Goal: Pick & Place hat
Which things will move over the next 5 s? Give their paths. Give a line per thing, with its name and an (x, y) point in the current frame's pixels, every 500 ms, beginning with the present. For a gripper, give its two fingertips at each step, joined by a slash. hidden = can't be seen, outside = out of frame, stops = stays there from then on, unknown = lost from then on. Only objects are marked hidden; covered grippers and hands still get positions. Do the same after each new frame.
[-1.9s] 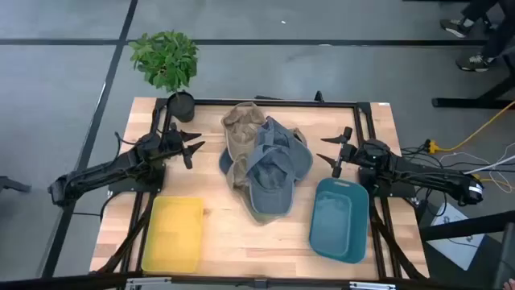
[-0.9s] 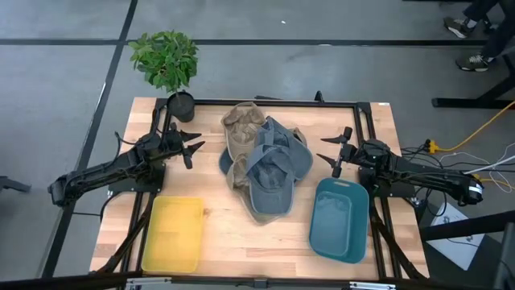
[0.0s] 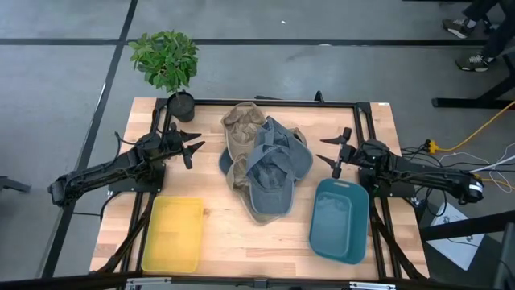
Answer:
blue denim cap: (270, 179) (270, 179) (270, 179) (270, 179) (270, 179) (264, 170) (261, 170) (257, 165) stops
robot's left gripper: (202, 135)/(205, 142) (202, 135)/(205, 142) (202, 135)/(205, 142) (202, 135)/(205, 142) (202, 135)/(205, 142) (202, 135)/(205, 142) (202, 136)/(205, 141) (206, 145)/(206, 152) (207, 153)/(207, 164) (223, 154)/(225, 165) (238, 157)/(240, 166)
robot's right gripper: (316, 157)/(319, 143) (310, 156)/(312, 144) (289, 171)/(290, 157) (283, 159)/(290, 146) (283, 156)/(285, 152) (271, 141)/(272, 140) (259, 142)/(259, 142) (259, 146)/(259, 145) (260, 143)/(260, 143) (255, 139)/(256, 138) (256, 137)/(256, 137)

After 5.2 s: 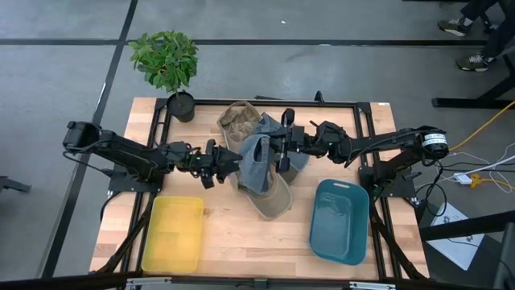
blue denim cap: (257, 164) (260, 161) (257, 159) (254, 159) (241, 161) (233, 147) (229, 133) (226, 122) (225, 114) (227, 115) (225, 130)
blue denim cap: (281, 143) (281, 143) (281, 143) (281, 143) (281, 143) (273, 140) (270, 139) (270, 139) (271, 139) (274, 141) (280, 143)
robot's left gripper: (243, 159)/(245, 167) (252, 154)/(254, 160) (252, 149)/(252, 150) (243, 148)/(243, 149) (225, 146)/(225, 147) (219, 133)/(220, 134) (213, 113)/(213, 114) (212, 108)/(213, 109) (214, 106)/(214, 107) (212, 112)/(213, 113) (212, 142)/(212, 144)
robot's right gripper: (256, 136)/(256, 135) (256, 135)/(256, 134) (255, 137)/(256, 136) (257, 134)/(258, 130) (258, 133)/(264, 120) (249, 149)/(254, 134) (233, 157)/(238, 144) (229, 145)/(236, 133) (229, 140)/(235, 130) (237, 142)/(238, 141) (254, 145)/(254, 144)

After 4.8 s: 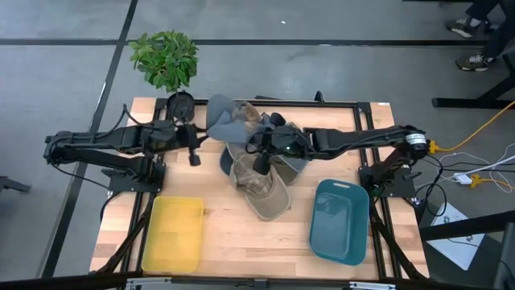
blue denim cap: (228, 120) (222, 146) (216, 172) (221, 168) (221, 131) (223, 125) (220, 123) (220, 131) (228, 147) (233, 153) (234, 154)
robot's left gripper: (214, 133)/(214, 135) (203, 168)/(202, 169) (193, 180)/(191, 181) (201, 160)/(200, 161) (212, 126)/(212, 127) (218, 120)/(218, 121) (217, 119)/(217, 121) (214, 124)/(212, 127) (204, 138)/(200, 146) (211, 134)/(209, 142) (215, 134)/(214, 141)
robot's right gripper: (249, 140)/(249, 139) (251, 163)/(250, 162) (252, 173)/(251, 171) (252, 160)/(251, 148) (245, 140)/(248, 125) (227, 135)/(232, 121) (222, 128)/(226, 117) (226, 130)/(226, 130) (235, 142)/(235, 142) (237, 145)/(237, 145) (239, 146)/(239, 146)

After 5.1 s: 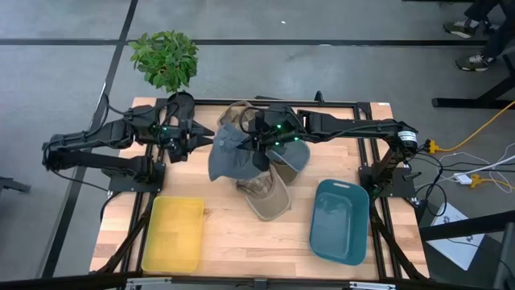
blue denim cap: (234, 154) (236, 153) (239, 154) (239, 154) (237, 154) (236, 143) (233, 135) (233, 130) (229, 128) (227, 129) (245, 139)
robot's left gripper: (215, 136)/(214, 142) (226, 145)/(224, 149) (229, 150)/(227, 154) (232, 146)/(231, 149) (231, 139)/(231, 140) (221, 119)/(221, 120) (217, 113)/(217, 114) (217, 112)/(217, 113) (218, 113)/(219, 115) (216, 114)/(219, 122) (211, 123)/(213, 134)
robot's right gripper: (239, 146)/(239, 146) (239, 146)/(239, 145) (239, 145)/(239, 145) (239, 146)/(239, 144) (240, 148)/(240, 143) (233, 136)/(235, 127) (221, 129)/(224, 120) (221, 122)/(226, 113) (225, 113)/(226, 112) (232, 115)/(232, 114) (253, 122)/(253, 122)

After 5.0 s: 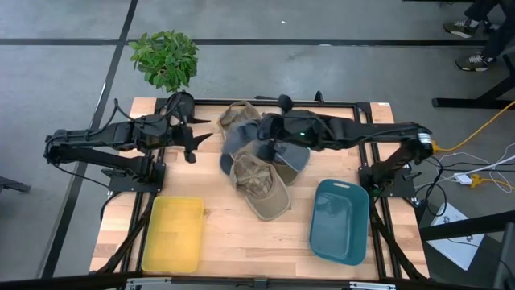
blue denim cap: (245, 139) (282, 162) (318, 188) (331, 199) (331, 204) (331, 211) (331, 214) (332, 219) (333, 225) (334, 230) (331, 232)
robot's right gripper: (253, 122)/(253, 122) (288, 145)/(288, 145) (323, 178)/(323, 177) (329, 182)/(329, 181) (338, 191)/(338, 191) (337, 196)/(338, 195) (338, 206)/(340, 202) (335, 227)/(341, 216) (321, 220)/(324, 207) (307, 232)/(308, 231) (307, 240)/(307, 240)

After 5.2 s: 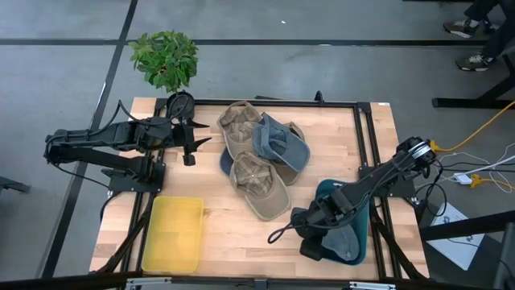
robot's right gripper: (307, 241)/(307, 241) (312, 235)/(312, 235) (313, 237)/(313, 237) (323, 235)/(323, 235) (321, 238)/(321, 238) (319, 228)/(319, 228) (285, 188)/(285, 187) (276, 156)/(280, 148) (276, 158)/(280, 149) (282, 154)/(284, 150) (270, 149)/(270, 149)

